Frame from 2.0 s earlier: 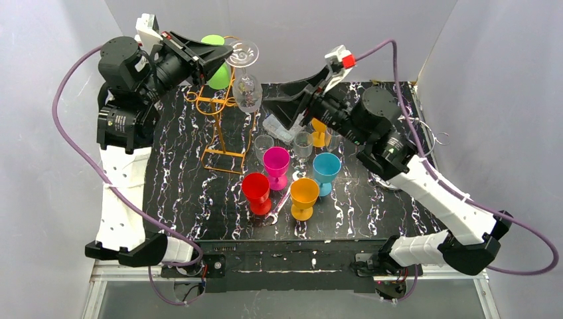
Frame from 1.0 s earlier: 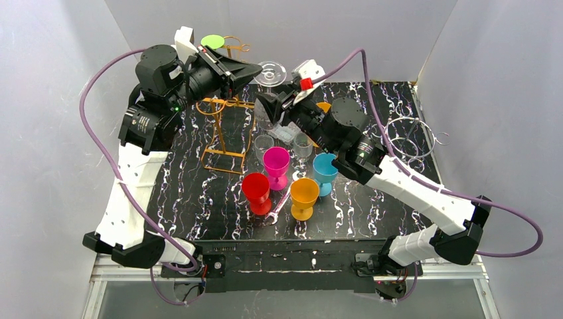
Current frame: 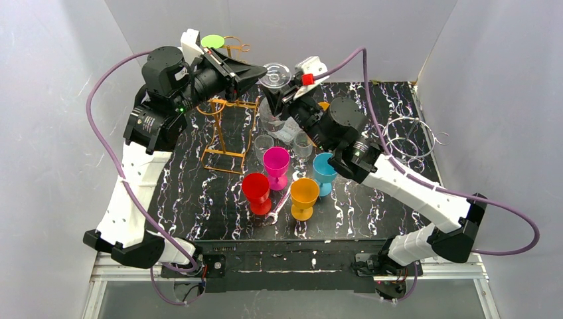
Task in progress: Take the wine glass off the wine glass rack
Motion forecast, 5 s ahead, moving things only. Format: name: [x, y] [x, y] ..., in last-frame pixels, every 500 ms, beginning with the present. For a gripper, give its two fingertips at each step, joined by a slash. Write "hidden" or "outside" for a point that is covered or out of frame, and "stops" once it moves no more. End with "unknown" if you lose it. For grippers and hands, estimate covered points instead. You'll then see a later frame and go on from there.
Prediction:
clear wine glass: [273, 105] [274, 107] [282, 119] [277, 112] [262, 131] [253, 132] [251, 135] [249, 134] [251, 132] [253, 128] [253, 127]
robot's left gripper: [265, 68]/[265, 68] [266, 70]/[266, 70] [252, 88]/[263, 77] [197, 124]/[217, 135] [208, 144]/[219, 150] [215, 143]/[222, 147] [222, 140]/[227, 142] [227, 138]/[230, 139] [231, 134]/[232, 135] [234, 130]/[235, 130] [232, 129]/[232, 129]
robot's right gripper: [261, 84]/[272, 77] [266, 85]/[269, 83] [278, 93]/[281, 92] [279, 85]/[281, 86] [263, 113]/[264, 115] [258, 113]/[259, 116] [257, 117]/[257, 120] [255, 118]/[256, 121] [259, 116]/[260, 119] [259, 114]/[260, 121] [260, 109]/[264, 129]

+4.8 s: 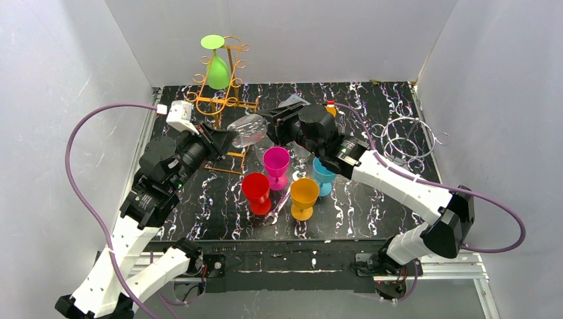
clear wine glass: [253, 127] [251, 128] [246, 128] [229, 142] [208, 164] [203, 182] [221, 186] [228, 187] stops
robot's left gripper: [234, 129]/[234, 129] [231, 131]/[232, 131] [225, 129]/[226, 129] [205, 144]/[205, 144] [176, 168]/[177, 168] [189, 181]/[190, 181] [213, 179]/[213, 179] [215, 181]/[216, 180] [216, 181]/[217, 181] stops
robot's right gripper: [258, 111]/[260, 123] [263, 109]/[268, 132] [279, 116]/[286, 138] [298, 113]/[317, 127] [288, 110]/[315, 115] [276, 118]/[304, 117] [275, 125]/[302, 122] [276, 126]/[303, 123] stops

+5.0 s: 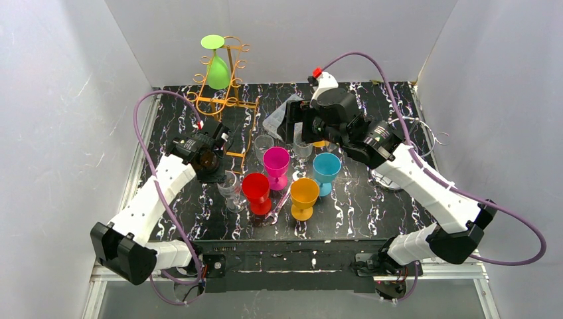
robot's left gripper: [215, 181]/[220, 181] [213, 176]/[222, 176] [203, 135]/[218, 133] [192, 67]/[213, 62] [187, 44]/[201, 37] [192, 45]/[199, 39] [200, 42]/[204, 38] [205, 40]/[206, 38] [205, 37]/[205, 37] [202, 36]/[202, 36] [201, 36]/[201, 36]

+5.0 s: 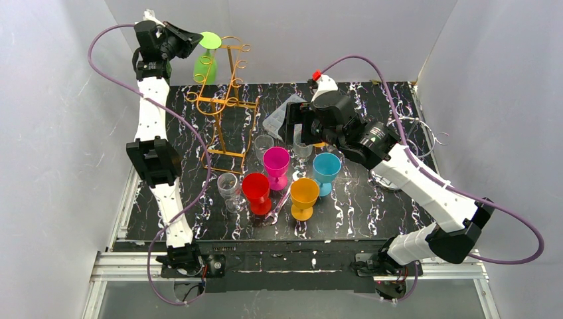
green wine glass: [207, 61] [204, 58] [201, 56] [199, 55] [188, 54] [171, 35] [211, 60] [235, 84] [246, 79] [261, 62] [280, 39]
robot's left gripper: [201, 36]/[201, 36] [197, 30]/[197, 30] [194, 31]/[194, 31] [193, 29]/[193, 29] [192, 29]/[192, 29] [176, 21]/[176, 21] [168, 15]/[168, 15] [223, 50]/[223, 50] [238, 64]/[238, 64] [232, 57]/[246, 58] [228, 46]/[236, 45]
robot's right gripper: [280, 130]/[308, 128] [280, 130]/[308, 128] [281, 130]/[308, 127] [281, 130]/[308, 128] [280, 131]/[307, 128] [271, 124]/[297, 119] [245, 88]/[264, 81] [245, 76]/[249, 78] [252, 80]/[252, 81] [270, 61]/[270, 61] [312, 29]/[312, 29]

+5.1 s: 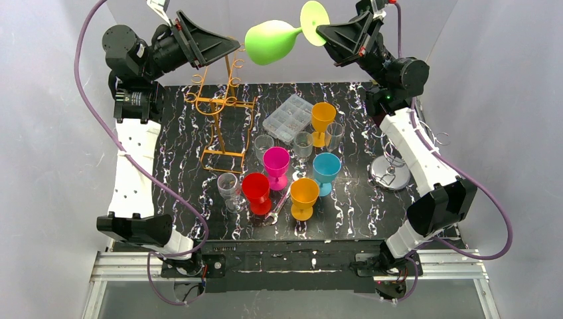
green wine glass: [281, 37] [283, 34] [285, 33] [286, 31] [286, 30] [287, 28] [281, 30] [267, 48] [241, 99] [214, 150] [189, 198]
robot's left gripper: [234, 43]/[237, 43] [243, 43]/[244, 44] [244, 40]/[244, 41] [249, 41]/[248, 42] [253, 39]/[251, 40] [254, 38]/[253, 38] [253, 41]/[253, 41] [235, 35]/[235, 35] [170, 70]/[170, 70] [141, 148]/[141, 148] [190, 183]/[190, 183]
robot's right gripper: [317, 28]/[317, 28] [321, 24]/[321, 24] [324, 23]/[324, 23] [327, 21]/[327, 21] [328, 21]/[328, 21] [333, 22]/[333, 22] [333, 17]/[314, 26] [323, 30]/[310, 49] [316, 69]/[328, 80] [322, 86]/[341, 94] [322, 95]/[342, 101]

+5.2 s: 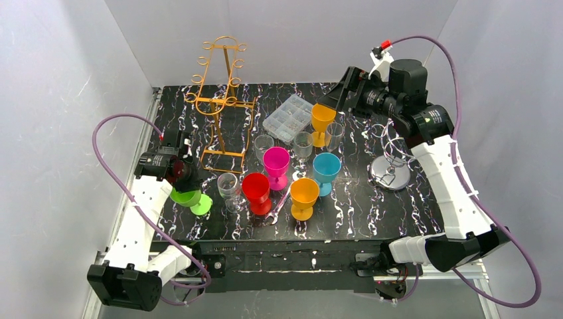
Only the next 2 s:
robot's left gripper: [198, 187]/[198, 187] [196, 186]/[201, 185] [189, 174]/[203, 171] [206, 142]/[224, 141] [238, 99]/[263, 98]
robot's right gripper: [320, 99]/[340, 105] [320, 101]/[340, 106] [320, 101]/[340, 107] [317, 99]/[338, 105] [323, 83]/[344, 91]

